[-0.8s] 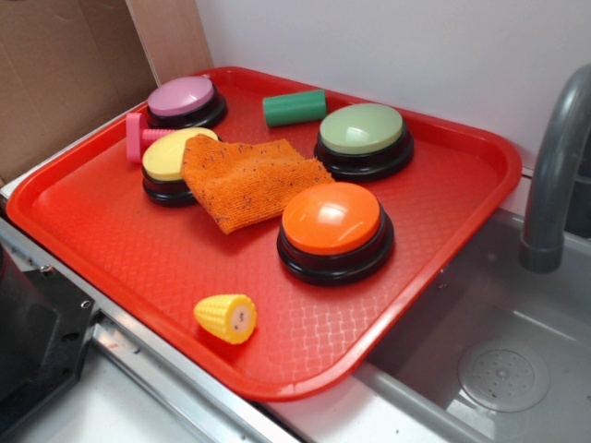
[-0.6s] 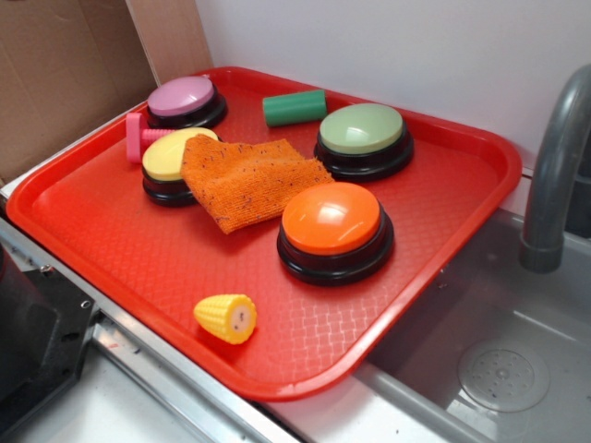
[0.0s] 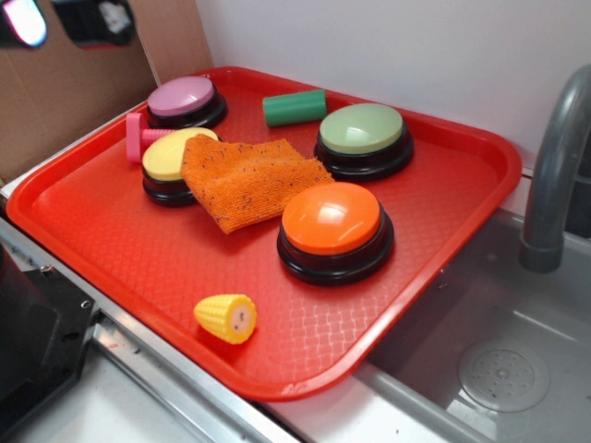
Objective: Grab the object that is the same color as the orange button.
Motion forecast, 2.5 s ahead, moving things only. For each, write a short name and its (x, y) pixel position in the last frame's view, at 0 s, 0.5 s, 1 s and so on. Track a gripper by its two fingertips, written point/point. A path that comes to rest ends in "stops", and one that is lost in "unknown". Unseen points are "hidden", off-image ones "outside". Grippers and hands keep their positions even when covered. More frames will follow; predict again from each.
orange cloth: (249, 181) (250, 181) (254, 182) (233, 172) (196, 154) (167, 140)
robot's right gripper: (45, 46)/(115, 41) (143, 150)/(218, 124) (195, 208)/(260, 175) (211, 212)/(261, 185) (201, 175)/(231, 168) (115, 97)/(133, 98)

